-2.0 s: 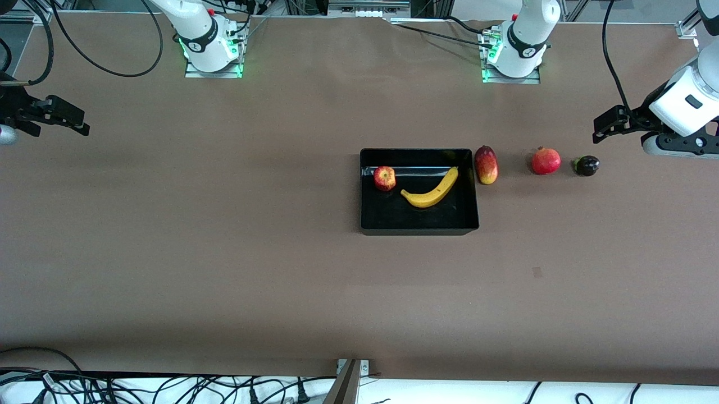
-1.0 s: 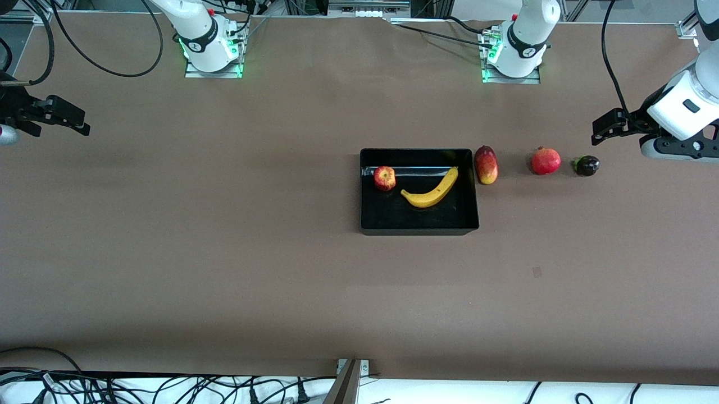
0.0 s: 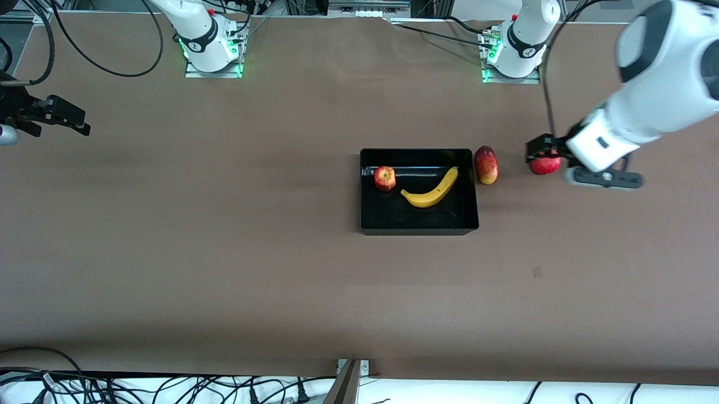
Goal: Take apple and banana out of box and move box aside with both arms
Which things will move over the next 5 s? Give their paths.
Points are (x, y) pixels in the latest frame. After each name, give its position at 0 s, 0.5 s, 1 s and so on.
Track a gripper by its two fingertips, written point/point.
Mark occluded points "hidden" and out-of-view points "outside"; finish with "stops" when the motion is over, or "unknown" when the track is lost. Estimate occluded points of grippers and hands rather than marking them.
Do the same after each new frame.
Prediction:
small red apple: (384, 178) (384, 178) (384, 178) (384, 178) hidden hidden hidden hidden (447, 195) (490, 209) (516, 220)
robot's left gripper: (530, 159)/(569, 163) (445, 156)/(480, 160) (389, 163)/(420, 165) (377, 172)/(406, 173) (374, 176)/(402, 177) (368, 177)/(396, 178) (371, 180)/(390, 181) (384, 179)/(405, 179) (436, 192)/(458, 195) (494, 205)/(515, 212) (508, 220)/(526, 228)
robot's right gripper: (41, 132)/(86, 131) (41, 132)/(86, 131) (41, 132)/(86, 131) (41, 132)/(86, 131) (36, 138)/(82, 137) (34, 148)/(79, 148) (25, 156)/(70, 158) stops

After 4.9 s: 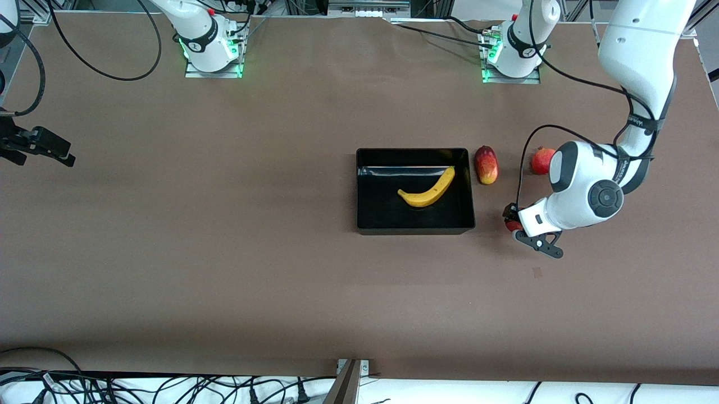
yellow banana: (429, 191) (429, 191) (429, 191) (429, 191) (429, 191) (428, 191) (424, 192) (423, 191) (442, 184) (503, 194) (546, 205)
robot's left gripper: (507, 218)/(526, 227) (506, 219)/(525, 228) (506, 212)/(533, 226) (461, 174)/(490, 191) (426, 172)/(450, 190) (421, 176)/(444, 193) (422, 182)/(439, 195) (427, 185)/(435, 192) (443, 171)/(453, 178) (512, 186)/(522, 193) (556, 201)/(565, 209)

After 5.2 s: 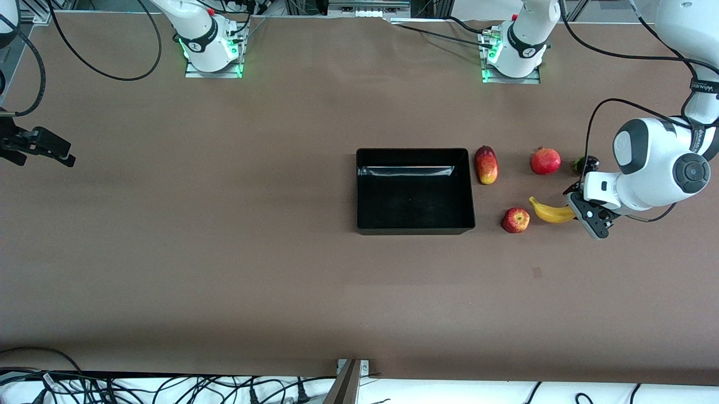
robot's left gripper: (567, 207)/(574, 217) (571, 206)/(574, 216) (563, 210)/(568, 225) (559, 205)/(575, 231) (574, 199)/(596, 227) (593, 159)/(624, 189) (605, 126)/(651, 148) (591, 130)/(638, 145) (584, 136)/(629, 150) stops
robot's right gripper: (25, 161)/(70, 163) (25, 161)/(70, 163) (25, 161)/(70, 163) (25, 161)/(70, 163) (25, 161)/(71, 163) (25, 161)/(71, 163) (26, 161)/(71, 163) (27, 161)/(72, 163) (102, 172)/(144, 167) (162, 178)/(199, 169) (257, 179)/(292, 180)

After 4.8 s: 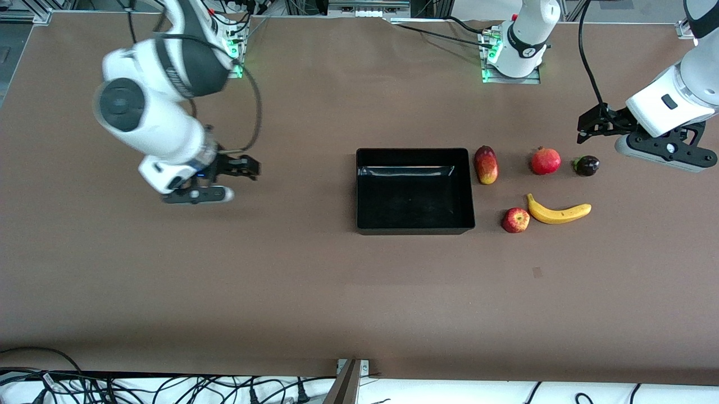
black plastic box: (415, 191) (415, 191) (415, 191) (415, 191) (405, 200) (353, 212) (256, 211) (182, 205) (182, 205) (189, 206) (192, 205)
robot's right gripper: (218, 179)/(254, 177) (287, 181)/(321, 182) (338, 181)/(369, 183) (348, 188)/(369, 188) (353, 195)/(354, 195) (303, 209)/(304, 209) (189, 215)/(191, 215) (127, 208)/(128, 208) (128, 206)/(130, 206) (132, 202)/(137, 202) (100, 205)/(126, 203)

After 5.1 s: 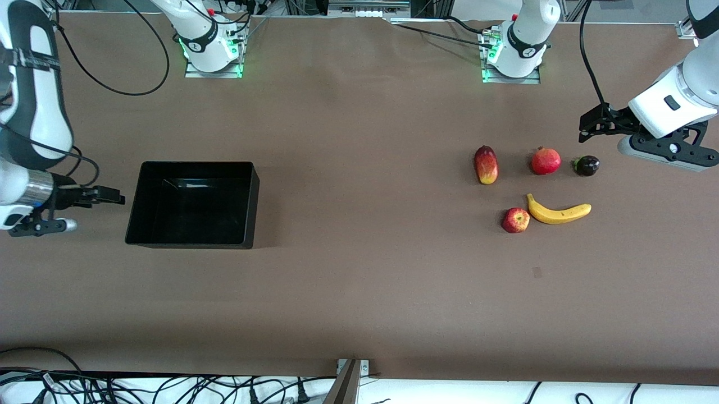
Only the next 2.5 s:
robot's right gripper: (91, 203)/(121, 200) (61, 188)/(100, 181) (34, 164)/(79, 156) (17, 124)/(65, 118) (24, 133)/(70, 128) (30, 134)/(76, 128)

